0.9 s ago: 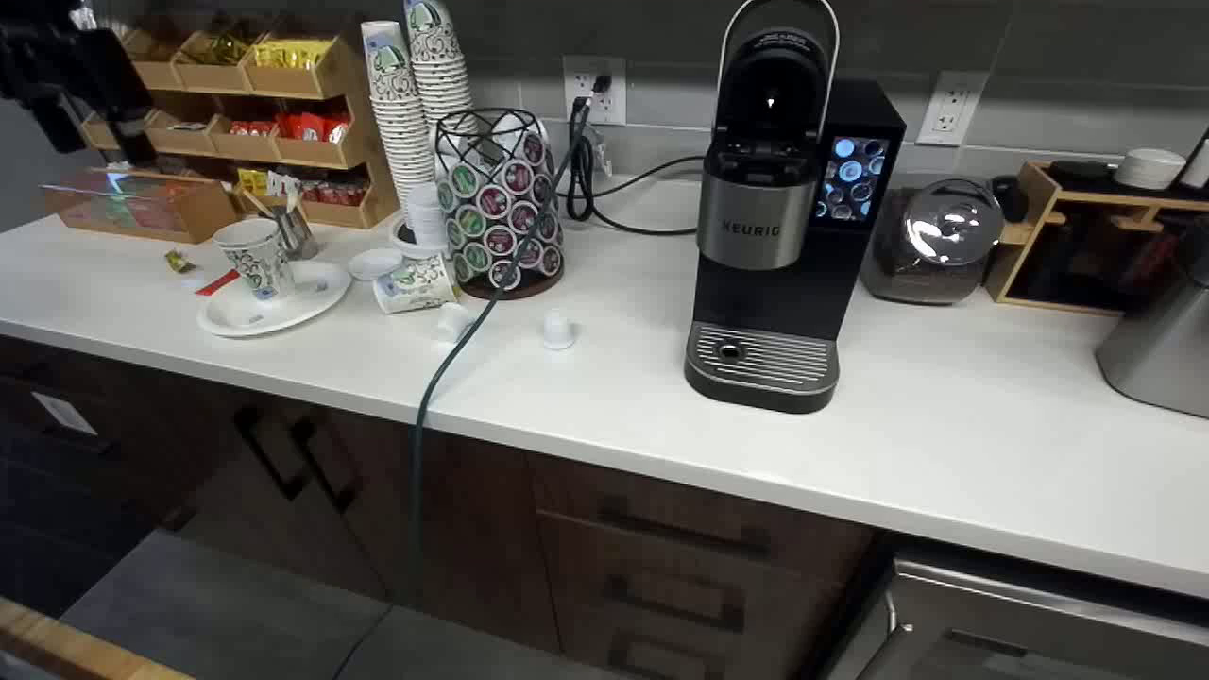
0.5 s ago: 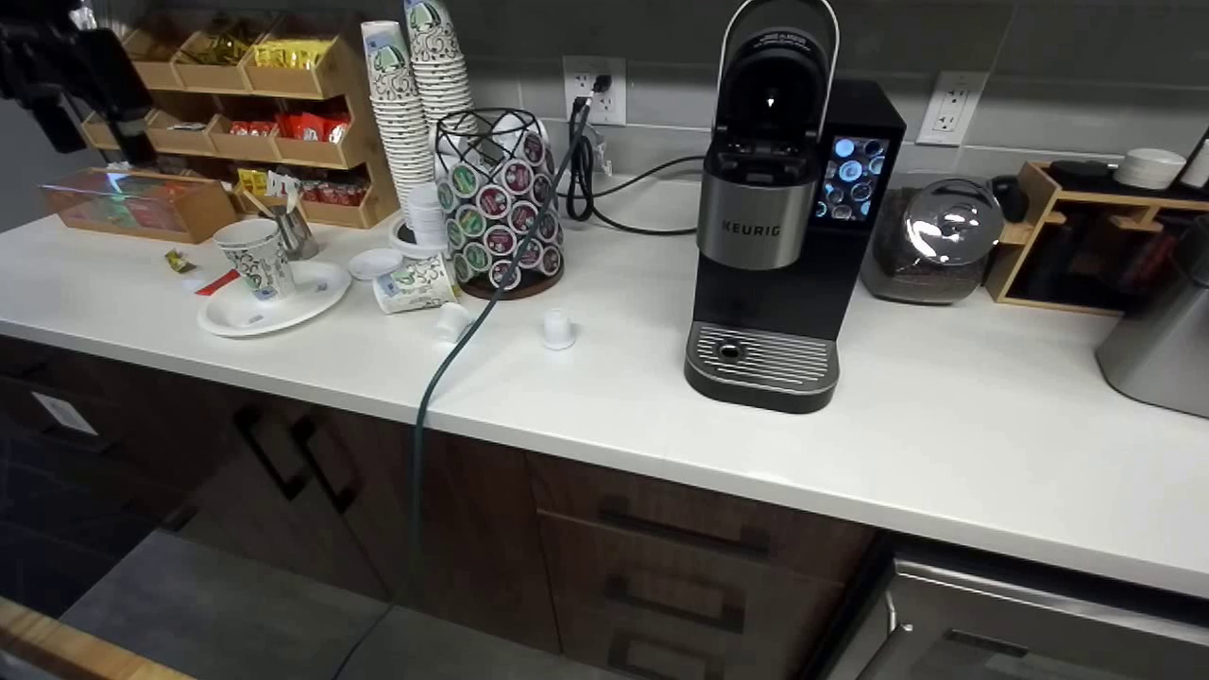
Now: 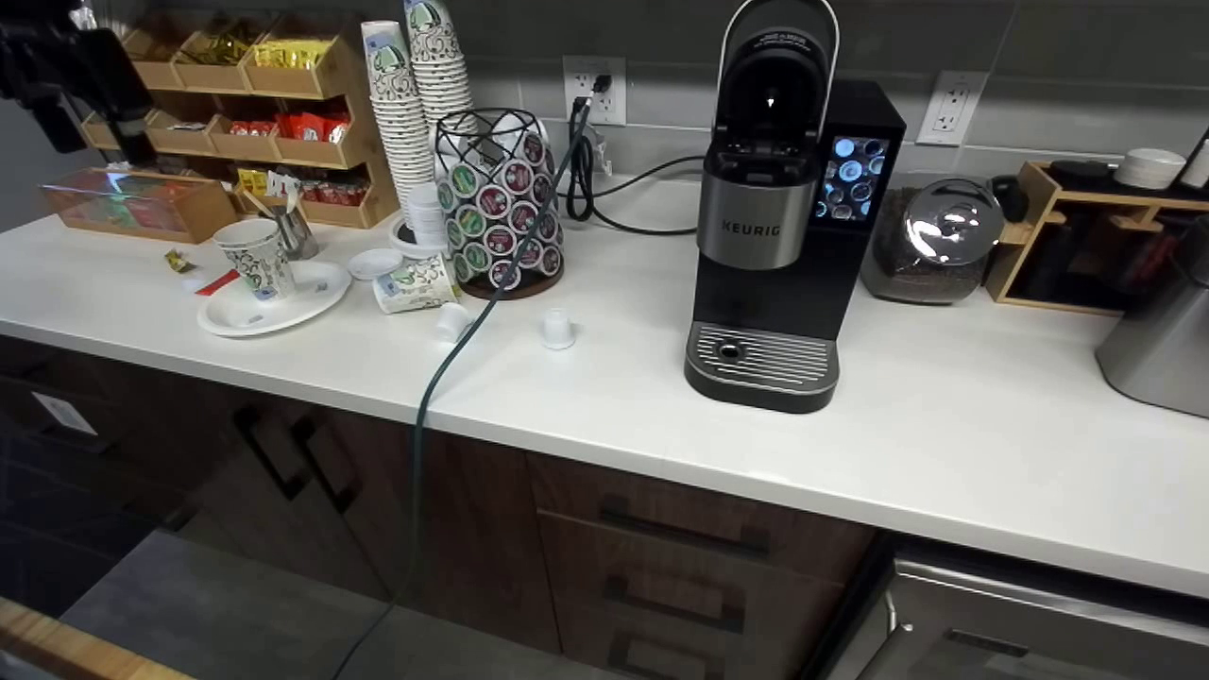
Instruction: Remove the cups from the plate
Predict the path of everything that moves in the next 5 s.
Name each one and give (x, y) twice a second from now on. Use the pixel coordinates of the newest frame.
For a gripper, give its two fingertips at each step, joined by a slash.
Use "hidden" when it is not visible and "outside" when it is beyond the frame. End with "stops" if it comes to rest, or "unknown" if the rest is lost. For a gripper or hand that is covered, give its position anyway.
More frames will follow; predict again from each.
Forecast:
gripper: (145, 162)/(77, 153) (145, 162)/(77, 153) (145, 162)/(77, 153) (101, 146)/(42, 136) (68, 162)/(39, 152) (80, 165)/(53, 155) (80, 165)/(53, 155) (76, 167)/(49, 157) (80, 196)/(69, 182) (101, 203)/(94, 189) (100, 202)/(93, 188)

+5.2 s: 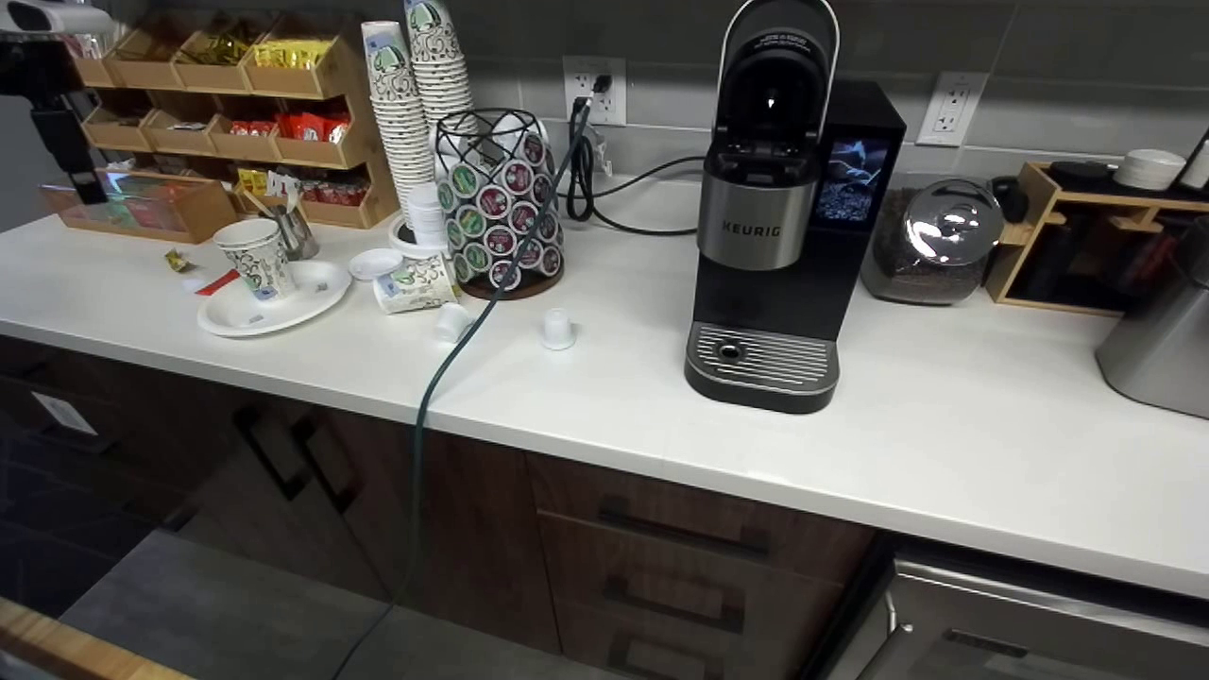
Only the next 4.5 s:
patterned paper cup: (257, 261) (257, 261) (257, 261) (257, 261) (257, 261) (254, 259) (234, 259) (193, 266) (151, 272) (128, 276)
gripper: (100, 202)/(93, 188) (166, 202)/(171, 181) (199, 235)/(213, 212) (202, 250)/(213, 224) (229, 269)/(239, 248) (239, 267)/(241, 264) (210, 235)/(211, 233) (98, 218)/(97, 217) (117, 259)/(116, 258) (136, 254)/(131, 248)

